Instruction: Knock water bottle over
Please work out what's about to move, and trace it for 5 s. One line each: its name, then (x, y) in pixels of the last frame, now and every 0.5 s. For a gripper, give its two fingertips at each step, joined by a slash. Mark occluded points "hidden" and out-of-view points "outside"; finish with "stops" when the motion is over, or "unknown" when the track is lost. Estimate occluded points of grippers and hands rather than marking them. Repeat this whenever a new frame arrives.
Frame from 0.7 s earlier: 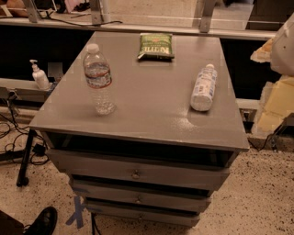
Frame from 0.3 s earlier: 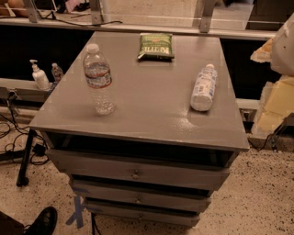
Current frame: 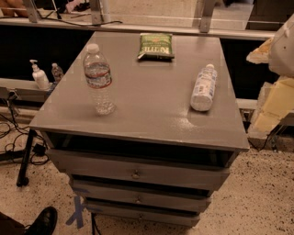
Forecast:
robot gripper with yellow fingers: (252, 134)/(248, 59) (216, 143)/(223, 66) (175, 145)/(194, 73) (146, 143)/(173, 77) (143, 141)/(172, 75) (128, 135)/(161, 73) (114, 128)/(150, 70) (101, 121)/(139, 68) (92, 115)/(130, 65) (85, 108)/(120, 66) (84, 98)/(105, 71)

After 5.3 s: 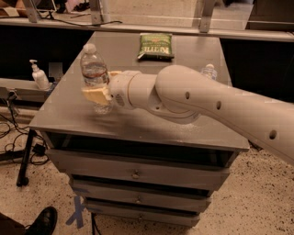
clear water bottle with red-edged label: (96, 80) (92, 68) (84, 51) (95, 49) (113, 68) (122, 81) (127, 87) (128, 90) (128, 91) (130, 84) (130, 77)
robot gripper with yellow fingers: (84, 91)/(96, 75) (80, 81)/(91, 66) (73, 67)/(84, 51) (88, 66)/(97, 50) (112, 83)/(118, 66) (125, 94)/(128, 76) (131, 101)/(132, 82) (131, 106)/(132, 81) (129, 113)/(131, 75) (127, 113)/(132, 63) (129, 108)/(136, 56)

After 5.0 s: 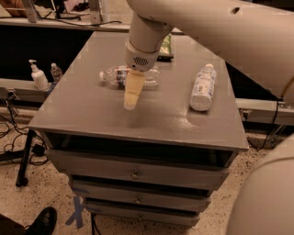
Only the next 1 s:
robot gripper with yellow fingers: (129, 108)/(136, 56) (149, 96)/(165, 41) (169, 83)/(193, 26)

